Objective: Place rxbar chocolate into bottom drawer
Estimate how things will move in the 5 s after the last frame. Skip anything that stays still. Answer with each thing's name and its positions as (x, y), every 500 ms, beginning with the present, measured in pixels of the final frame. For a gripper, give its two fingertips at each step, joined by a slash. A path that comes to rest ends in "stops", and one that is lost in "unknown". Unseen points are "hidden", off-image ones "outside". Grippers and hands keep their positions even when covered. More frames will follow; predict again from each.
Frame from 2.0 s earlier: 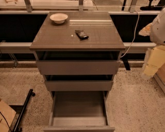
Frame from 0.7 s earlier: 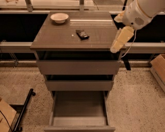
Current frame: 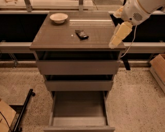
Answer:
robot gripper with yellow fingers: (112, 46)/(114, 15) (101, 45)/(109, 19) (92, 44)/(103, 23) (88, 43)/(100, 24) (85, 42)/(96, 25) (81, 41)/(92, 26) (77, 40)/(87, 28) (76, 39)/(83, 30) (76, 38)/(78, 34) (77, 37)/(78, 33) (79, 34)/(80, 30)

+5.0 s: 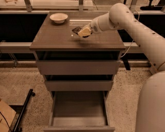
black rxbar chocolate bar: (82, 32) (85, 39) (88, 45) (87, 46) (88, 52) (90, 61) (92, 71) (91, 74) (88, 82) (85, 88) (82, 90)
robot gripper with yellow fingers: (79, 34)/(80, 30) (84, 42)/(84, 36) (88, 49)/(88, 41) (87, 50)/(87, 41) (88, 56)/(89, 47) (90, 65)/(91, 56) (93, 75)/(93, 66) (91, 78)/(91, 69) (88, 86)/(88, 77) (85, 92)/(85, 84) (83, 93)/(83, 85)

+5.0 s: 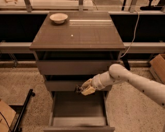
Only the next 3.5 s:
black rxbar chocolate bar: (82, 90) (79, 93) (76, 96) (74, 99) (72, 106) (71, 110) (72, 113) (74, 112)
robot gripper with yellow fingers: (83, 93)/(83, 85) (79, 96)/(79, 89) (76, 99)/(77, 92) (75, 102)/(75, 95) (72, 109)/(72, 102) (72, 113)/(72, 106) (73, 116)/(74, 110) (74, 114)/(75, 109)

